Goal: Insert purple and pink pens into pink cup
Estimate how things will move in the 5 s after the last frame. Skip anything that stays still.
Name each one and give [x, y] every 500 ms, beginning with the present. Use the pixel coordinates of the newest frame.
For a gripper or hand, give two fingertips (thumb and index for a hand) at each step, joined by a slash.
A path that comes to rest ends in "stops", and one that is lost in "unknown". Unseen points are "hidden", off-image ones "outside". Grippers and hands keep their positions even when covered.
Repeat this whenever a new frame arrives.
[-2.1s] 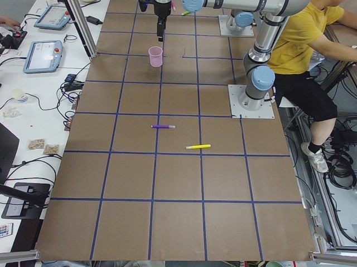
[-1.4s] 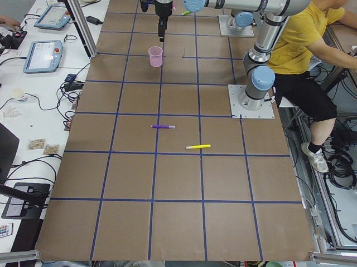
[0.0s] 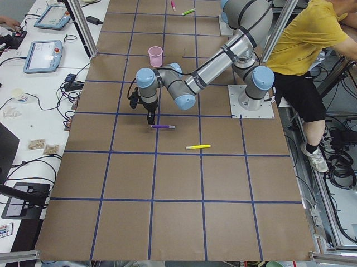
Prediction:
purple pen: [163, 127] [163, 127] [163, 127] [163, 127] [163, 127] [163, 127] [163, 126] [162, 122] [161, 118] [161, 114] [159, 108]
green-handled reacher tool: hidden hidden hidden hidden [322, 133] [298, 133] [289, 129] [286, 126] [285, 124] stops
hand of person in yellow on the left: outside outside outside outside [303, 78]/[299, 84] [292, 88]/[287, 93] [287, 91]/[283, 95] [293, 83]/[291, 88] [303, 71]/[304, 77] [313, 60]/[317, 66] [310, 71]/[311, 77]
hand of person in yellow on the right: outside outside outside outside [336, 46]/[338, 52] [301, 84]/[299, 90] [292, 100]/[291, 105] [291, 103]/[290, 108] stops
robot's left gripper: [154, 122]/[155, 109] [150, 131]/[153, 118] [151, 132]/[153, 120] [153, 131]/[154, 122] [154, 131]/[155, 123] [154, 129]/[155, 125] [154, 128]/[154, 125] [153, 123]/[154, 121] [152, 119]/[153, 116] [151, 114]/[151, 111] [148, 109]/[149, 106]
robot's right gripper: outside outside outside outside [179, 2]/[169, 1] [179, 5]/[169, 5] [178, 6]/[170, 6] [177, 7]/[171, 7] [174, 7]/[172, 6] [170, 1]/[168, 1] outside

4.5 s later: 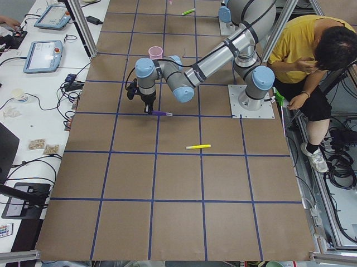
purple pen: [161, 113] [159, 108] [157, 103] [156, 99] [156, 98] [156, 97] [156, 96] [155, 91] [153, 81] [150, 62] [149, 50]
pink pen: hidden hidden hidden [160, 20] [155, 40] hidden hidden hidden hidden hidden [156, 55]
hand of person in yellow on the left: [313, 60]/[317, 66] [310, 72]/[311, 78] [307, 84]/[305, 89] [304, 94]/[301, 99] [301, 98]/[298, 104] [301, 102]/[298, 108] [303, 102]/[300, 108] [299, 94]/[295, 100] [295, 89]/[292, 95] [293, 90]/[290, 96] [292, 90]/[289, 96]
hand of person in yellow on the right: [290, 103]/[288, 108] [291, 103]/[289, 109] [292, 103]/[290, 109] [293, 103]/[290, 109] [296, 103]/[292, 107] [298, 107]/[294, 112] [300, 107]/[296, 113] [298, 96]/[296, 103] [297, 89]/[294, 96] [295, 90]/[292, 96] [294, 90]/[291, 95]
robot's left gripper: [151, 114]/[151, 111] [148, 109]/[149, 106] [147, 102]/[147, 99] [146, 98]/[147, 96] [146, 98]/[147, 95] [146, 96]/[146, 93] [145, 95]/[146, 93] [145, 95]/[146, 92] [142, 80]/[143, 78] [139, 55]/[140, 52] [144, 36]/[146, 35]
robot's right gripper: [170, 0]/[168, 0] outside [164, 10]/[162, 10] [158, 24]/[155, 23] [155, 37]/[153, 36] [157, 43]/[155, 43] [157, 45]/[155, 45] [161, 44]/[150, 41] [160, 27]/[147, 22] [168, 5]/outside outside

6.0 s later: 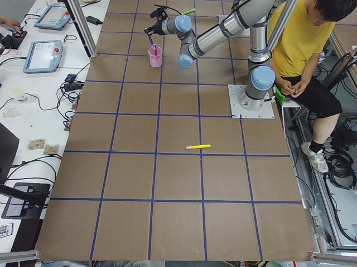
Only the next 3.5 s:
purple pen: [152, 45] [153, 47] [154, 50] [156, 53] stops
robot's left gripper: [145, 32]/[147, 30] [145, 35]/[147, 34] [146, 39]/[149, 38] [143, 42]/[152, 36] [137, 51]/[145, 41] [143, 49]/[149, 38] [156, 40]/[160, 30] [160, 40]/[163, 29]

